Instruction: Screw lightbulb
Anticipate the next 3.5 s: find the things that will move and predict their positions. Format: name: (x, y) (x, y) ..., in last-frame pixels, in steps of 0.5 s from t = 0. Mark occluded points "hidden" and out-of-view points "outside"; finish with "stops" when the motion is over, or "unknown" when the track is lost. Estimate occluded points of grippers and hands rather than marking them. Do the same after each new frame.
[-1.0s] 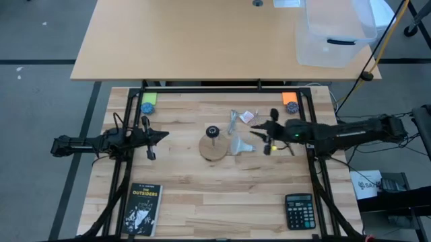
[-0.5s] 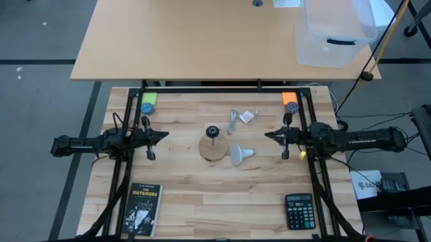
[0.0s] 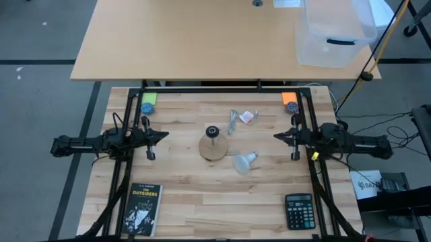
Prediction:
white light bulb: (244, 162) (249, 167) (253, 169) (258, 170) (264, 171) (271, 170) (276, 166) (280, 161)

